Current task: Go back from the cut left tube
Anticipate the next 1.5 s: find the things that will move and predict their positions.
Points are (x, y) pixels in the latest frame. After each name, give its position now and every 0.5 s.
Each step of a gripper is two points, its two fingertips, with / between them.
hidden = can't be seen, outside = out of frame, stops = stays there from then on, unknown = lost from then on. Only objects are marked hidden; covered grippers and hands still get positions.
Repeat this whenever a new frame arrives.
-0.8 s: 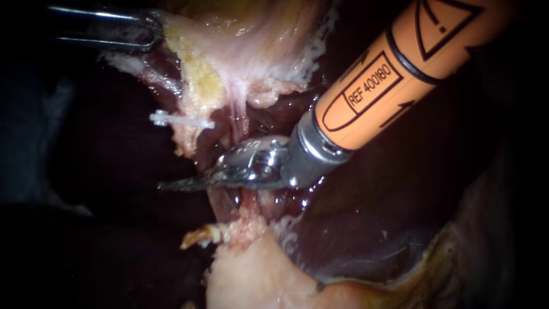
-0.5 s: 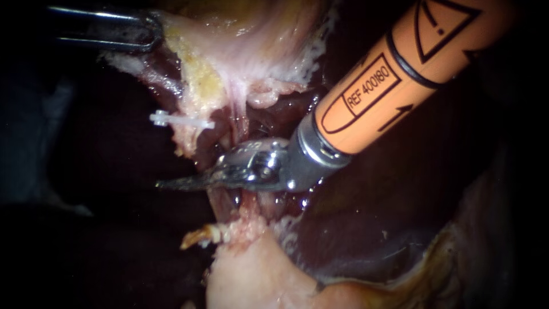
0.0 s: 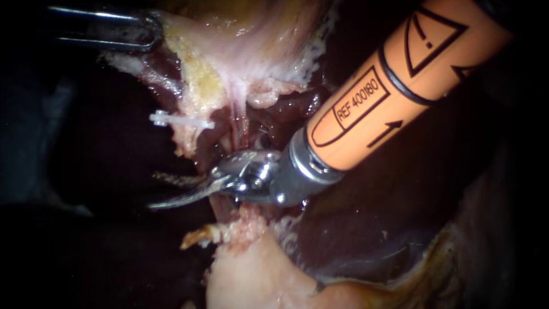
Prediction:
right gripper (scissors): (153, 174)/(148, 206) (203, 185)/(194, 236) (281, 161)/(280, 214) (344, 142)/(349, 197)

